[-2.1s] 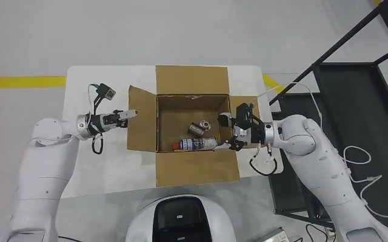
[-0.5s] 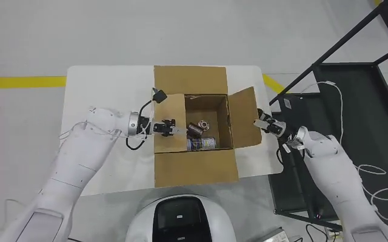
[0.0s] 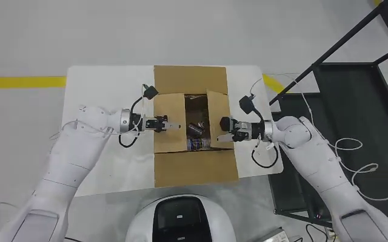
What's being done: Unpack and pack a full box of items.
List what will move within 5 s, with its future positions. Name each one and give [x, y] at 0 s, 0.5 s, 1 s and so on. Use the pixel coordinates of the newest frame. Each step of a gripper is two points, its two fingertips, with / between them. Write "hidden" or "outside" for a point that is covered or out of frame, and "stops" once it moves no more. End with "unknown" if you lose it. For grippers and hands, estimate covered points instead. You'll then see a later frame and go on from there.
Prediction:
robot's left gripper: [171, 124]/[179, 127] [170, 120]/[179, 125] [148, 83]/[158, 87] [147, 78]/[158, 80] [139, 72]/[157, 75] [149, 73]/[165, 73] [155, 76]/[171, 73] [158, 71]/[168, 66] [165, 75]/[174, 82] [169, 87]/[177, 101] [165, 103]/[172, 117]
robot's right gripper: [219, 140]/[219, 123] [216, 136]/[219, 118] [243, 141]/[239, 130] [247, 141]/[241, 133] [249, 135]/[244, 135] [243, 152]/[240, 159] [241, 158]/[235, 169] [246, 159]/[233, 174] [251, 137]/[230, 156] [246, 122]/[227, 138] [238, 115]/[225, 127]

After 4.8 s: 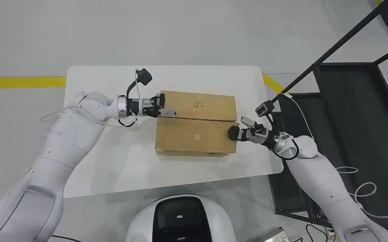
robot's left gripper: [167, 100]/[175, 115] [161, 103]/[168, 116] [153, 100]/[156, 108] [152, 102]/[154, 109] [153, 105]/[153, 103] [147, 111]/[140, 103] [146, 111]/[139, 103] [147, 125]/[136, 117] stops
robot's right gripper: [244, 117]/[227, 131] [232, 109]/[223, 121] stops

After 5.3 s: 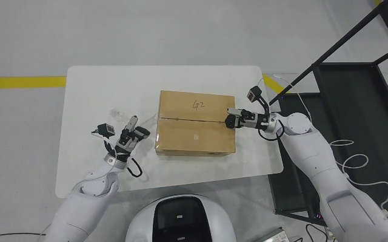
robot's left gripper: [146, 126]/[134, 117] [146, 132]/[130, 120] [151, 127]/[133, 115] [147, 123]/[126, 115] [131, 120]/[114, 119] [140, 132]/[125, 123] [131, 124]/[118, 113] [123, 115]/[111, 108] [144, 136]/[129, 125] [151, 129]/[133, 116] [149, 120]/[129, 112]

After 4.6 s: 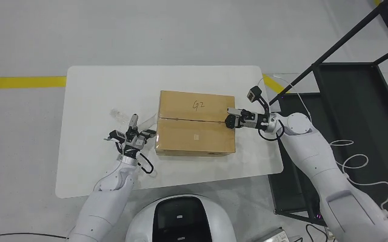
clear packing tape strip: [135, 122] [140, 117] [145, 112] [153, 111] [164, 110] [167, 110] stops
robot's left gripper: [152, 127]/[134, 115] [147, 118]/[126, 112] [150, 111]/[129, 110] [161, 110]/[145, 110] [175, 114]/[170, 112] [182, 117]/[182, 117] [156, 111]/[145, 116] [142, 110]/[128, 105] [153, 109]/[136, 97] [153, 104]/[138, 91] [152, 95]/[150, 92]

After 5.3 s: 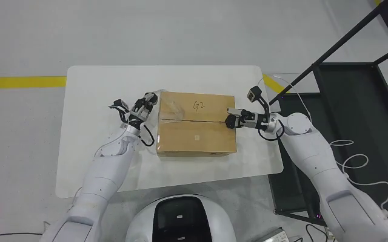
brown cardboard box: [196, 125] [196, 125] [205, 128] [206, 128] [204, 128] [195, 128] [179, 127] stops
clear packing tape strip: [170, 108] [170, 109] [178, 113] [179, 113] [177, 113] [169, 112] [154, 111] [154, 111] [154, 110] [161, 109] [181, 118]
robot's left gripper: [153, 92]/[153, 92] [148, 101]/[147, 101] [163, 108]/[151, 99] [165, 109]/[153, 106] [162, 106]/[151, 104] [146, 108]/[134, 108] [138, 113]/[127, 112] [150, 109]/[145, 100] [153, 106]/[152, 95] [162, 107]/[163, 95] [174, 115]/[179, 107]
robot's right gripper: [229, 109]/[225, 121] [229, 109]/[225, 121] [229, 109]/[225, 121] [251, 100]/[237, 111] [261, 107]/[252, 121] [244, 114]/[233, 133] [227, 113]/[218, 131] [249, 111]/[236, 128] [252, 111]/[238, 129] [250, 112]/[237, 130] [249, 113]/[237, 130]

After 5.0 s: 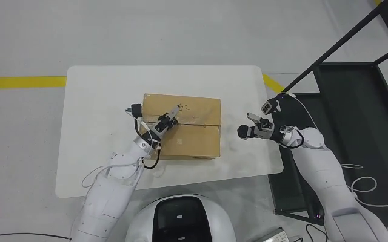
robot's left gripper: [174, 115]/[179, 107] [166, 111]/[162, 109] [151, 112]/[146, 109] [172, 106]/[177, 104] [182, 102]/[192, 98] [187, 108]/[199, 107] [188, 112]/[198, 113] [178, 112]/[189, 112] [147, 111]/[156, 106] [115, 109]/[116, 101] [84, 114]/[79, 106]
robot's right gripper: [249, 113]/[237, 130] [250, 110]/[236, 125] [246, 108]/[234, 120] [256, 108]/[243, 120] [256, 108]/[243, 121] [254, 109]/[241, 122] [250, 110]/[238, 123] [246, 111]/[235, 124] [247, 111]/[236, 123] [246, 108]/[233, 119] [228, 106]/[214, 117]

